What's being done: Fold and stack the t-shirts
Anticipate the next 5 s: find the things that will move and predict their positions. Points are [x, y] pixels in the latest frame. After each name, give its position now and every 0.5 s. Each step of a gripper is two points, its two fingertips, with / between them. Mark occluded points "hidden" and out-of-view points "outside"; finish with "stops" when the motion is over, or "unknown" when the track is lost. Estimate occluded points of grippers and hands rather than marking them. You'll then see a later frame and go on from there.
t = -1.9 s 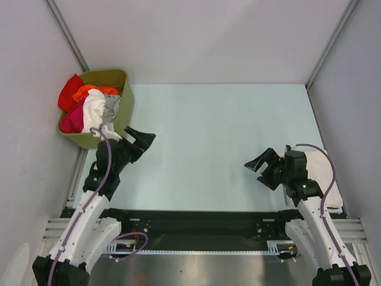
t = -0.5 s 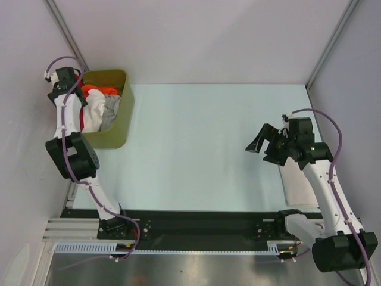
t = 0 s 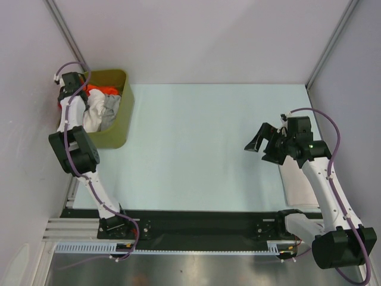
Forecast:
crimson t-shirt: [74, 118] [73, 111] [74, 88] [60, 51] [142, 104] [226, 158] [224, 165] [221, 169] [221, 169] [220, 166] [199, 133]
robot's left gripper: [75, 114]/[77, 113] [73, 93]/[73, 93] [53, 30]/[53, 30] outside outside [178, 124]/[178, 124] [158, 173]/[158, 173] [149, 172]/[167, 167] [161, 175]/[175, 171] [169, 175]/[169, 175] [149, 108]/[149, 108]
robot's right gripper: [246, 148]/[262, 157] [243, 148]/[259, 157] [241, 151]/[257, 159] [241, 152]/[256, 160] [239, 158]/[253, 168] [248, 159]/[265, 167] [238, 159]/[255, 165] [227, 139]/[242, 140] [220, 147]/[232, 145] [228, 147]/[228, 147] [205, 88]/[205, 88]

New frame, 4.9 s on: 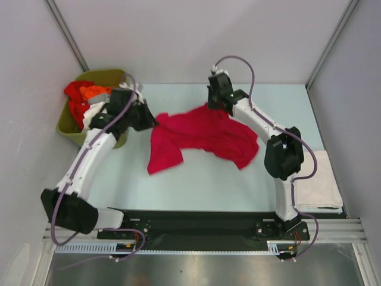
crimson t-shirt: [202, 135] [184, 128] [207, 146] [224, 158] [232, 143] [233, 137] stops
robot's left gripper: [158, 124]/[158, 124] [140, 96]/[140, 96] [228, 180]/[228, 180] [238, 184]/[246, 194] [170, 135]/[183, 135] [167, 145]/[176, 143] [169, 143]/[175, 141] [170, 143]/[175, 141] [173, 143]/[173, 143] stops
robot's right gripper: [211, 105]/[211, 105] [207, 75]/[207, 75] [248, 138]/[248, 138] [256, 130]/[256, 130] [247, 105]/[247, 105] [244, 99]/[261, 104] [252, 149]/[265, 155] [251, 160]/[263, 168] [253, 173]/[261, 181] [254, 181]/[259, 188] [253, 179]/[256, 185]

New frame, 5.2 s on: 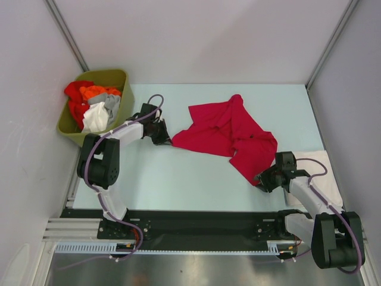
crimson t-shirt: [233, 136] [231, 134] [222, 117] [220, 127] [221, 164] [221, 153] [221, 145] [221, 145] [221, 150] stops
robot's left gripper: [172, 143]/[172, 143] [171, 140]/[171, 140] [153, 79]/[153, 79] [71, 64]/[71, 64] [72, 61]/[72, 61] [152, 88]/[152, 88] [160, 96]/[160, 96] [160, 95]/[160, 95] [158, 105]/[158, 105] [157, 113]/[157, 113] [156, 116]/[156, 116]
robot's right gripper: [253, 180]/[256, 185] [260, 171]/[260, 171] [301, 86]/[301, 86] outside outside [289, 83]/[289, 83] [273, 96]/[273, 96] [276, 97]/[276, 97] [277, 116]/[277, 116] [277, 132]/[277, 132] [278, 133]/[278, 133]

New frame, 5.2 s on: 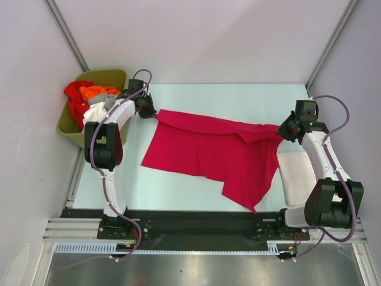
crimson t-shirt: [219, 153] [219, 153] [219, 153] [219, 153] [219, 153] [219, 153] [219, 153] [219, 153] [218, 152] [216, 144] [218, 139]
robot's left gripper: [156, 116]/[156, 116] [156, 121]/[156, 121] [156, 122]/[156, 122] [153, 125]/[157, 124] [156, 112]/[163, 109] [160, 109]/[168, 107] [158, 113]/[167, 111] [163, 114]/[166, 113] [164, 113]/[164, 113] [159, 108]/[159, 108] [157, 103]/[159, 102]
robot's right gripper: [279, 133]/[279, 133] [279, 134]/[279, 134] [279, 135]/[279, 135] [277, 147]/[279, 148] [279, 131]/[289, 138] [277, 125]/[286, 132] [276, 125]/[286, 132] [276, 127]/[286, 133] [276, 127]/[280, 130] [277, 120]/[277, 120] [272, 102]/[275, 103]

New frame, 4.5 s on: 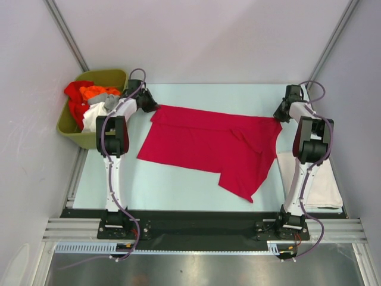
crimson t-shirt: [216, 144] [218, 139] [218, 135] stops
robot's left gripper: [159, 108]/[159, 108] [157, 103]/[159, 102] [152, 117]/[161, 112] [215, 116]/[218, 116] [235, 134]/[238, 132] [236, 128]/[239, 126] [238, 128]/[241, 126] [240, 128]/[241, 127] [239, 128]/[239, 128] stops
robot's right gripper: [277, 120]/[277, 120] [272, 102]/[275, 103] [277, 109]/[289, 114] [264, 133]/[267, 135] [256, 134]/[260, 137] [255, 137]/[259, 140] [257, 139]/[261, 142] [257, 138]/[262, 142] [260, 138]/[264, 142] [261, 134]/[264, 137] [262, 135]/[262, 135]

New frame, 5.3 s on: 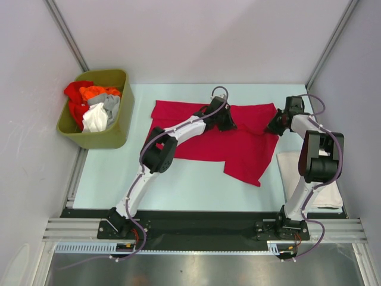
robot's left gripper: [236, 128]/[236, 128] [236, 127]/[236, 127] [217, 132]/[222, 131] [177, 113]/[183, 111] [169, 116]/[173, 113] [167, 117]/[172, 115] [164, 115]/[169, 111] [151, 144]/[157, 140] [142, 150]/[147, 146] [139, 150]/[147, 144] [132, 149]/[138, 144]
robot's right gripper: [265, 131]/[265, 131] [266, 133]/[266, 133] [269, 124]/[278, 131] [266, 110]/[278, 118] [268, 105]/[276, 109] [276, 110]/[277, 110] [279, 99]/[293, 108] [262, 135]/[278, 144] [257, 161]/[273, 170] [257, 163]/[273, 172] [253, 162]/[268, 172]

